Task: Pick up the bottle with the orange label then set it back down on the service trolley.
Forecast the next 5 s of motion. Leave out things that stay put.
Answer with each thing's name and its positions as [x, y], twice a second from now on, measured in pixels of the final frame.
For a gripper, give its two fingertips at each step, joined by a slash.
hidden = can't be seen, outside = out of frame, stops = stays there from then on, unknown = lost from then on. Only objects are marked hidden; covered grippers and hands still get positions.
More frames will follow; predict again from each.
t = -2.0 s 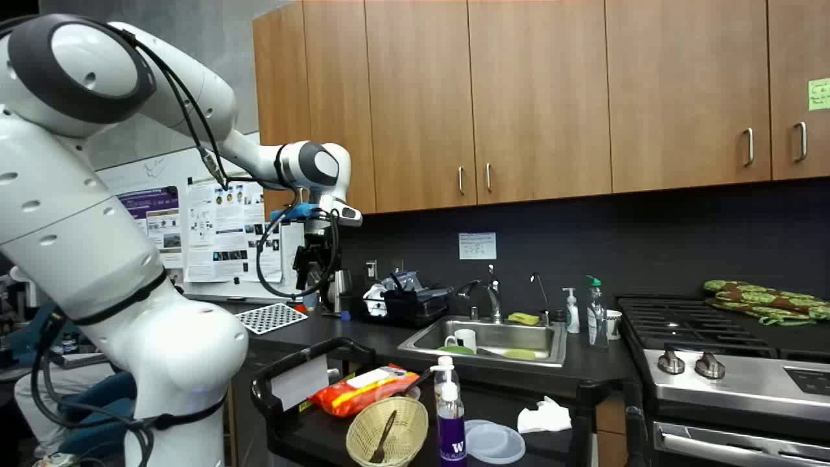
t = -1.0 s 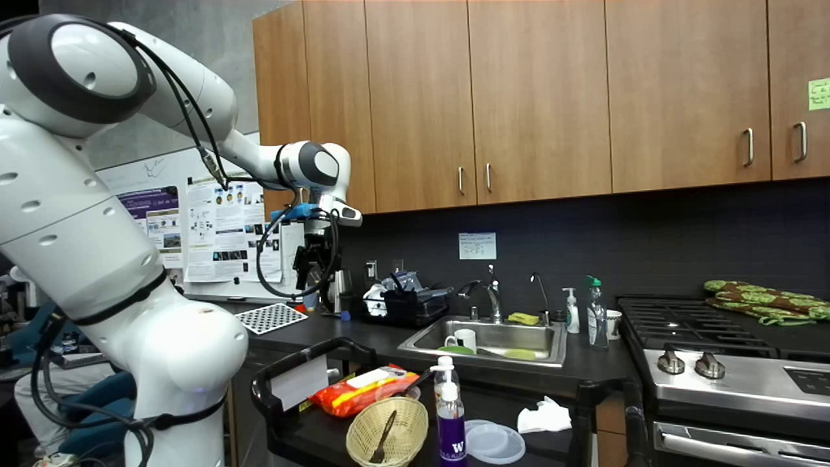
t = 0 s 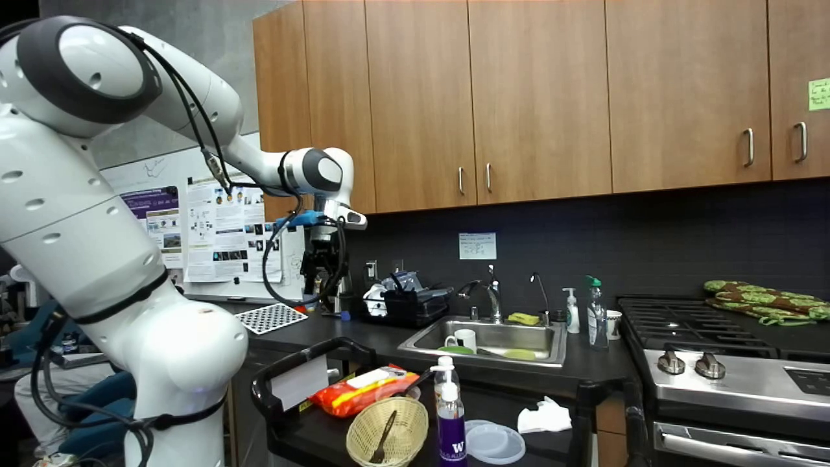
gripper: [333, 298]/[310, 296] [372, 309]/[346, 307] [411, 324]/[383, 321] [435, 343]/[406, 339] [449, 356]/[419, 351] [459, 363]/[428, 357] [467, 367]/[437, 362] [461, 372]/[446, 369] [463, 369]/[444, 366] [474, 344]/[445, 342] [468, 319]/[439, 320]

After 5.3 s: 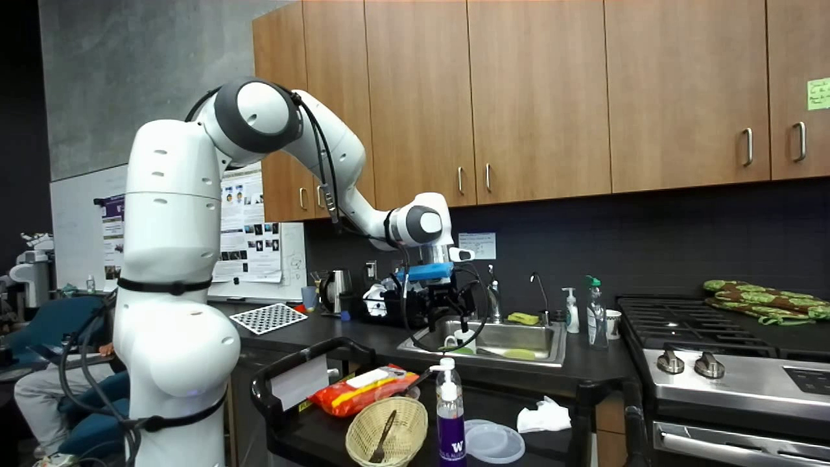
clear bottle with orange label: [449, 392] [449, 392] [449, 392] [449, 392] [449, 392] [451, 391] [449, 384] [444, 371] [432, 358] [417, 349] [402, 345]
gripper: [465, 333]/[435, 332] [456, 357]/[425, 352] [453, 370]/[422, 363] [460, 371]/[429, 365] [455, 375]/[439, 372] [457, 370]/[444, 367] [455, 365]/[442, 363] [450, 350]/[437, 349] [437, 337]/[424, 336] [424, 327]/[411, 327] [411, 322]/[397, 321]

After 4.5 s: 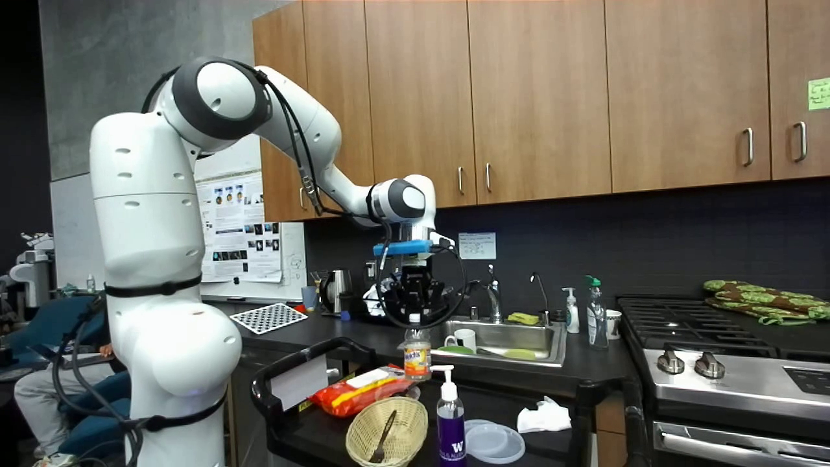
clear bottle with orange label: [416, 349] [401, 345] [389, 337] [386, 330] stops
gripper: [423, 327]/[410, 326] [410, 322]/[396, 321] [400, 312]/[385, 312] [396, 303]/[382, 303] stops

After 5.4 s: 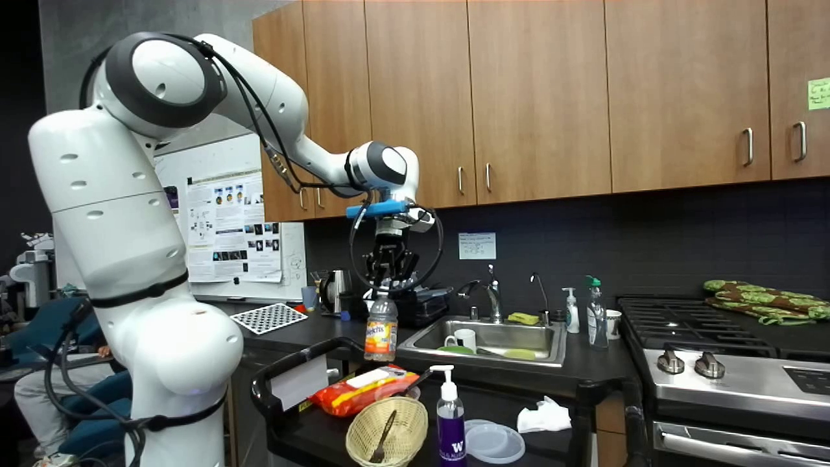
clear bottle with orange label: [381, 328] [412, 313] [460, 342] [498, 397] [508, 404] [506, 403] [506, 403] [506, 403] [506, 403] stops
gripper: [392, 301]/[377, 301] [420, 290]/[406, 291] [437, 211]/[414, 222] [421, 165]/[392, 182] [414, 245]/[384, 254] [430, 299]/[401, 301] [465, 322]/[437, 318] [489, 350]/[463, 340] [505, 377]/[483, 363] [508, 397]/[490, 380] [493, 402]/[480, 387]

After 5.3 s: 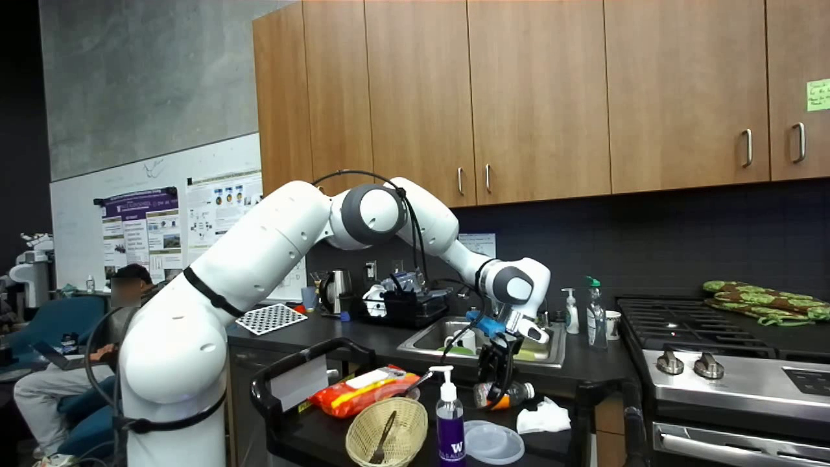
gripper: [490, 399]/[479, 387] [485, 394]/[476, 384] [480, 388]/[474, 384] [475, 387]/[472, 385] [451, 382]/[449, 380] [461, 371]/[457, 364] [493, 376]/[483, 364] [506, 380]/[493, 365] [512, 400]/[500, 384] [520, 415]/[508, 399] [510, 402]/[503, 391]

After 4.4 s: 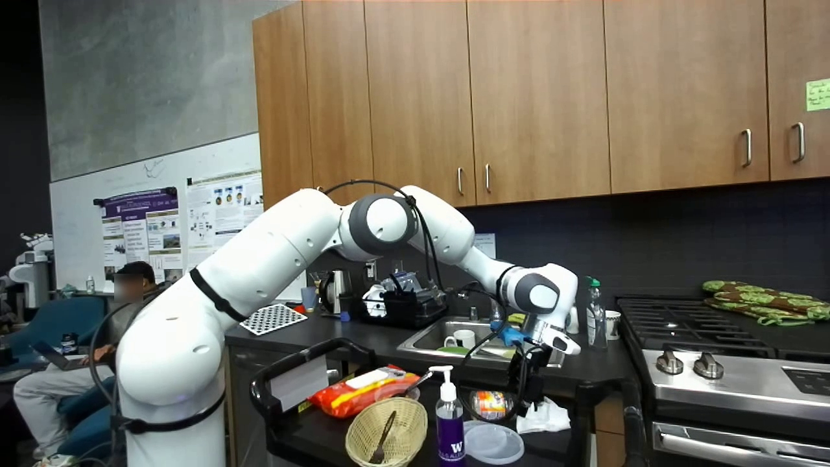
clear bottle with orange label: [499, 406] [496, 397] [493, 388] [499, 384] [500, 377] [489, 377] [480, 381] [482, 378] [485, 365] [481, 366] [488, 372]
gripper: [520, 414]/[508, 397] [512, 405]/[504, 394] [508, 392]/[501, 383] [512, 384]/[508, 379] [515, 373]/[514, 373] [498, 368]/[502, 368] [485, 374]/[495, 374] [485, 370]/[500, 371] [487, 349]/[503, 351] [478, 353]/[497, 356] [485, 357]/[505, 359]

